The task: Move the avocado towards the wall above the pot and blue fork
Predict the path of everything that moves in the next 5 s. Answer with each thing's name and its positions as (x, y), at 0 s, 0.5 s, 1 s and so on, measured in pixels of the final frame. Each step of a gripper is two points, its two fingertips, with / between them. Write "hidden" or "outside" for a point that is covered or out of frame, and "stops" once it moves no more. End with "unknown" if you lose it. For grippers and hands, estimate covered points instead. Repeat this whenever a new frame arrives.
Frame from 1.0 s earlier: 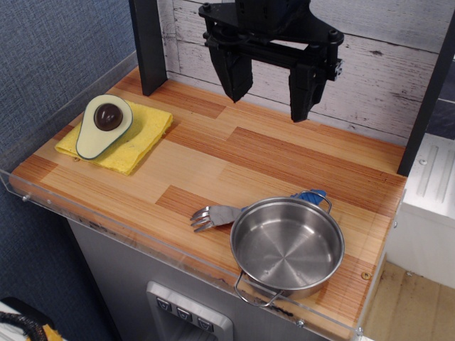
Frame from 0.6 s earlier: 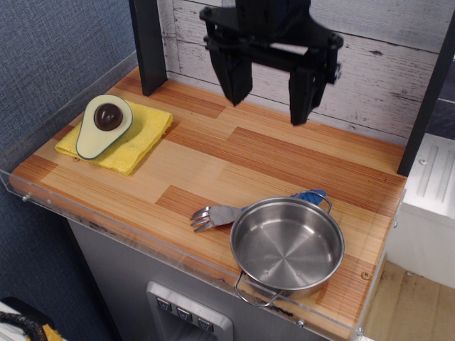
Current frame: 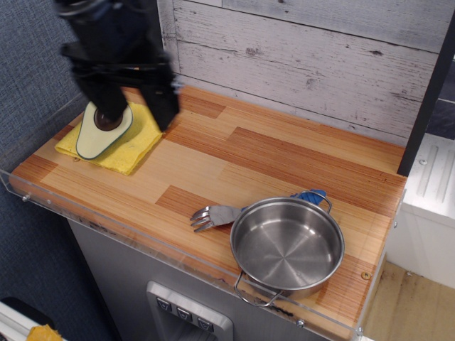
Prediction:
toy avocado half: (104, 126) (104, 126) (104, 126) (104, 126) (104, 126) (104, 126) (104, 126) (111, 121) (115, 107) (196, 76) (311, 66)
black robot gripper: (112, 120)/(164, 131) (77, 103)/(118, 118) (36, 116)/(78, 134) (24, 127)/(69, 144) (28, 102)/(72, 118) (57, 112)/(98, 129) (77, 128)/(117, 143) (81, 130)/(115, 140) (84, 119)/(119, 127) (165, 87)/(205, 97) (280, 77)/(325, 89)

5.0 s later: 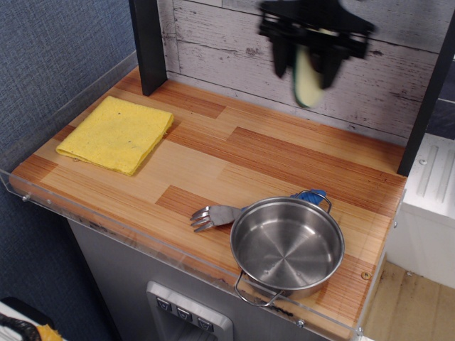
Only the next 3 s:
toy avocado half: (311, 66) (330, 109) (331, 139) (332, 152) (329, 155) (325, 152) (321, 147)
black robot gripper: (280, 77)/(325, 89) (299, 118)/(343, 131) (301, 148)/(344, 158) (303, 164)/(346, 171) (299, 169)/(346, 175) (307, 132)/(363, 142) (323, 76)/(387, 90)

